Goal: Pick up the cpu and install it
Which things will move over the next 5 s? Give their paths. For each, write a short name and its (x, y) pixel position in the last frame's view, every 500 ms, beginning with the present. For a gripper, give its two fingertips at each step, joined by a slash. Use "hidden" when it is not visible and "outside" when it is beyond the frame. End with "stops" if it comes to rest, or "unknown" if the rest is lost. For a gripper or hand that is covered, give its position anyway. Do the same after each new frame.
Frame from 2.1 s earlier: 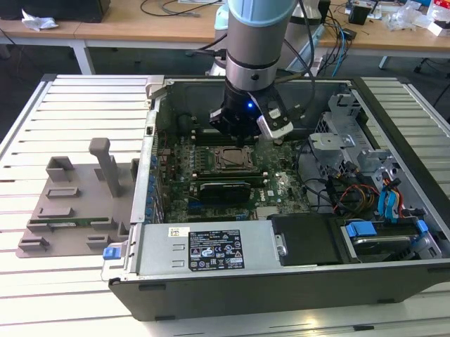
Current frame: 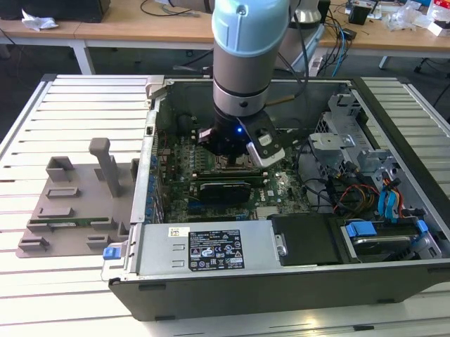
gripper: (233, 161)/(232, 161) (227, 166)/(227, 166) (226, 168)/(226, 168) (226, 169)/(226, 169) (224, 170)/(224, 170) (220, 171)/(220, 171) (215, 171)/(215, 171) (213, 170)/(212, 170) (212, 170)/(212, 170) (212, 171)/(212, 171) (214, 167)/(213, 167)

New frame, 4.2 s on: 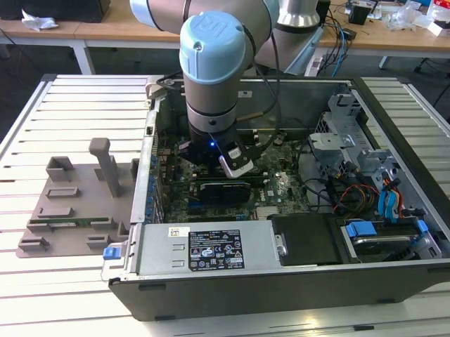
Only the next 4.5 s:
gripper: (212, 171)/(212, 171) (212, 169)/(212, 169) (215, 166)/(215, 166) (225, 166)/(224, 166) (233, 162)/(232, 162) (235, 158)/(234, 158) (235, 155)/(235, 155) (235, 150)/(235, 150) (235, 146)/(235, 146) (237, 140)/(236, 140)

